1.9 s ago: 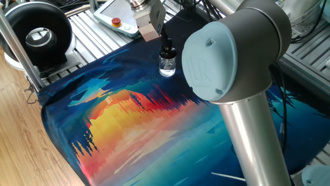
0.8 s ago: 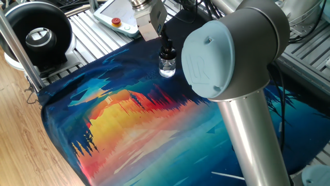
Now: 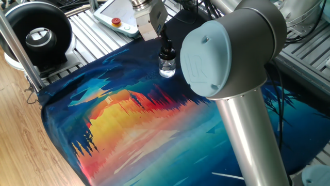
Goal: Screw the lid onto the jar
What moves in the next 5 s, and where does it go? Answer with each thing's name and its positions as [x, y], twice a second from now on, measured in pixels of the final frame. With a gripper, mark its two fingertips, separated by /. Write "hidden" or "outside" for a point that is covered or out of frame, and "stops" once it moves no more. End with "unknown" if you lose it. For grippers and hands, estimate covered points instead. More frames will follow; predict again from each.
robot gripper: [165, 47]/[169, 44] [165, 47]/[169, 44] [164, 47]/[168, 44] [163, 48]/[168, 45] [163, 48]/[167, 44] [162, 47]/[167, 44] [162, 46]/[167, 43] [161, 45]/[166, 42] [160, 44]/[165, 42] stops

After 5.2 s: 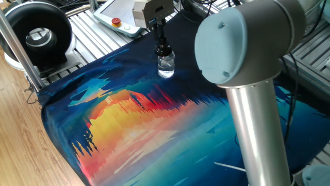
robot gripper: [159, 42]/[165, 40] [160, 43]/[165, 41] [161, 44]/[167, 42] [162, 44]/[168, 42] [164, 47]/[170, 44] [164, 46]/[169, 43] [162, 46]/[168, 44] [162, 46]/[169, 44] [163, 47]/[169, 44] [162, 47]/[169, 44] [160, 47]/[168, 43]

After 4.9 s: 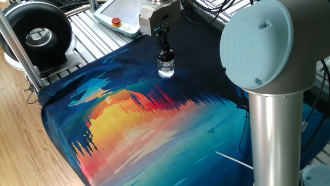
robot gripper: [160, 47]/[168, 43] [159, 45]/[166, 42] [160, 41]/[164, 39] [159, 37]/[162, 35] [156, 39]/[158, 37] [155, 45]/[157, 42] [158, 49]/[159, 45] [161, 50]/[163, 45] [164, 51]/[165, 45] stops

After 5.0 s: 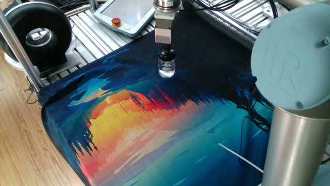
robot gripper: [166, 50]/[167, 45] [165, 49]/[167, 44] [164, 49]/[167, 44] [163, 48]/[167, 44] [160, 47]/[165, 43] [160, 46]/[165, 43] [160, 48]/[166, 46] [158, 51]/[167, 46] stops

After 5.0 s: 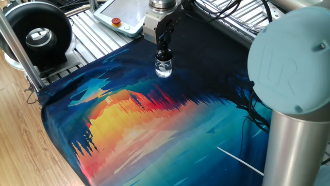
robot gripper: [159, 53]/[166, 47] [159, 55]/[166, 49] [160, 55]/[165, 49] [159, 56]/[162, 49] [159, 55]/[159, 49] stops

